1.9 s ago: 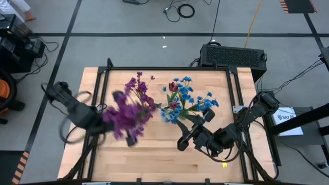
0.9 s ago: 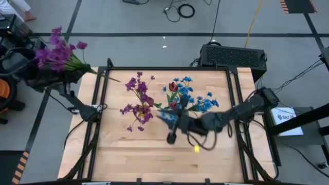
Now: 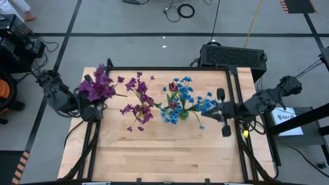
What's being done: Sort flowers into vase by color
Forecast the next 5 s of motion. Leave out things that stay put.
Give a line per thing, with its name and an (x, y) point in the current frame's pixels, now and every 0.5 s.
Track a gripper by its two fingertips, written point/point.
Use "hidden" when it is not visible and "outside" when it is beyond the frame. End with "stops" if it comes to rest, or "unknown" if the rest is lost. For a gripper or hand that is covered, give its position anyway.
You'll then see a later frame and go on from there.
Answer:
purple flower bunch: (102, 87) (107, 91) (110, 93) (114, 95) (118, 97) (122, 98) (123, 99) (123, 101) (122, 101) stops
robot's left gripper: (116, 91)/(116, 92) (120, 96)/(121, 97) (124, 97)/(124, 98) (128, 99)/(128, 100) (129, 100)/(130, 101) (133, 100)/(133, 101) (131, 98)/(133, 103) (130, 101)/(132, 107) (125, 94)/(131, 107) (120, 96)/(124, 110) (118, 98)/(119, 111)
robot's right gripper: (201, 113)/(201, 113) (199, 119)/(199, 119) (200, 119)/(200, 119) (200, 119)/(200, 119) (200, 119)/(200, 119) (200, 119)/(200, 119) (200, 119)/(200, 119) (200, 119)/(200, 119) (200, 119)/(200, 119) stops

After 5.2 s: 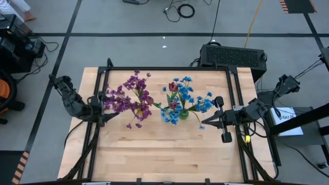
purple flower bunch: (119, 101) (118, 101) (120, 99) (121, 94) stops
robot's left gripper: (119, 100)/(119, 113) (121, 113)/(119, 121) (124, 114)/(124, 121) (120, 104)/(121, 110) (123, 110)/(124, 116) (125, 111)/(125, 117) (127, 111)/(127, 111) (129, 111)/(129, 111) stops
robot's right gripper: (202, 122)/(202, 122) (202, 123)/(202, 123) (202, 123)/(202, 123) (202, 124)/(202, 124) (202, 125)/(202, 125) (202, 125)/(202, 125) (202, 124)/(202, 124) (202, 126)/(202, 126) (208, 121)/(208, 121) (212, 120)/(212, 120) (212, 121)/(212, 121)

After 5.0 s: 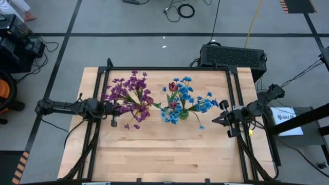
robot's right gripper: (212, 121)/(212, 121) (210, 120)/(210, 120) (208, 113)/(208, 113) stops

